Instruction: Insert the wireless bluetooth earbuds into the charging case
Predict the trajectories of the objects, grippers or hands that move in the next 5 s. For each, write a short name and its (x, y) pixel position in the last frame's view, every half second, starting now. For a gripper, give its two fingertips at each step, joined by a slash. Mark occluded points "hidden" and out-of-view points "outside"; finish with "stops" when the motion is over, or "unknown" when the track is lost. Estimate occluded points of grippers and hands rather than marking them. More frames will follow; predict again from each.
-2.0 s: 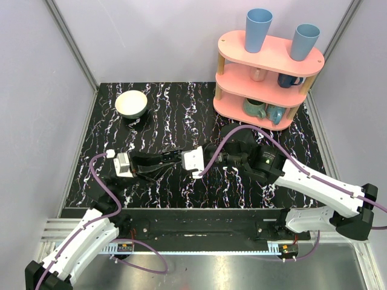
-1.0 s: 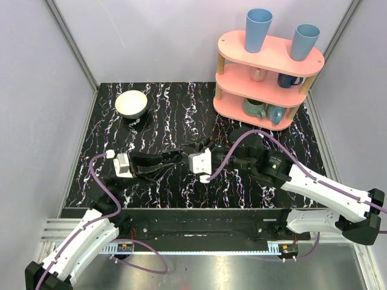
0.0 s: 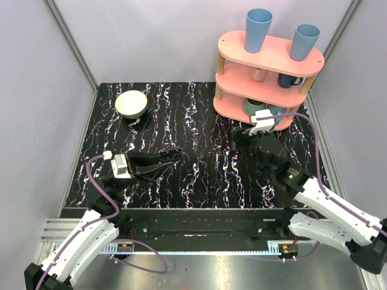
right gripper: (233, 129)/(233, 150) (250, 127)/(243, 151) (255, 143)/(248, 162) (259, 159)/(253, 173) (262, 170)/(257, 181) (262, 173)/(258, 182) (262, 174)/(258, 182) (260, 175)/(258, 182) (259, 176)/(258, 181) (258, 177)/(257, 180) (255, 172)/(254, 175)

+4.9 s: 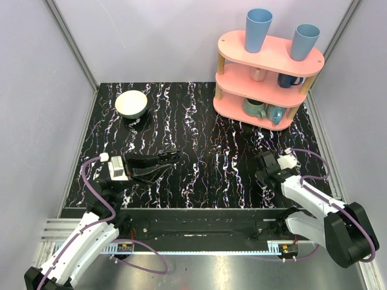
black charging case: (169, 156) (171, 157) (173, 157) (176, 158) (178, 161) stops
black earbud: hidden hidden hidden (210, 145) (190, 157) hidden hidden hidden hidden hidden hidden
left gripper: (172, 155)/(174, 163) (174, 155)/(175, 164) (176, 156)/(177, 164) (179, 157)/(178, 166) (181, 161)/(180, 169) (182, 162)/(181, 170) (182, 164)/(181, 172) (183, 165)/(182, 173) (182, 164)/(181, 172) stops
right gripper: (257, 174)/(256, 177) (242, 161)/(241, 164) (227, 148)/(227, 150) (209, 144)/(210, 146) (189, 156)/(190, 158) (182, 158)/(184, 161) (175, 161)/(177, 163) (173, 162)/(175, 164) (173, 159)/(175, 167) (175, 150)/(178, 165) (183, 138)/(181, 157)

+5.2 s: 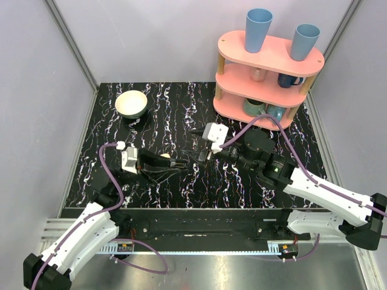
black charging case: (179, 163) (179, 161) (181, 156) (183, 152) (188, 153) (196, 153) (203, 154) (206, 158) (206, 160) stops
left gripper: (182, 161)/(181, 170) (182, 160)/(181, 167) (184, 155)/(183, 162) (186, 152)/(185, 157) (191, 152)/(190, 157) (199, 151)/(197, 157) (205, 151)/(204, 157) (208, 155)/(207, 161) (209, 157)/(207, 162) (208, 157)/(206, 162) (206, 156)/(203, 163)
right gripper: (188, 132)/(182, 152) (182, 140)/(190, 158) (193, 141)/(198, 158) (210, 145)/(212, 163) (223, 154)/(223, 172) (227, 158)/(224, 177) (230, 158)/(226, 178) (231, 158)/(226, 177) (232, 158)/(227, 177) (235, 157)/(228, 177) (237, 155)/(229, 176)

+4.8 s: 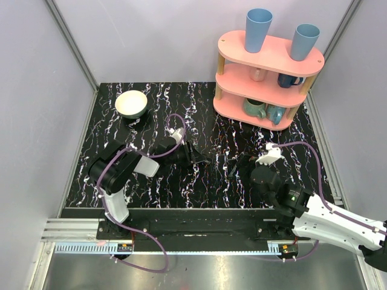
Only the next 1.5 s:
left gripper: (207, 157)/(205, 163) (199, 152)/(194, 160) (189, 145)/(181, 157) (178, 139)/(167, 154)
right gripper: (237, 156)/(229, 177) (238, 150)/(231, 172) (239, 144)/(233, 167) (241, 137)/(235, 161)

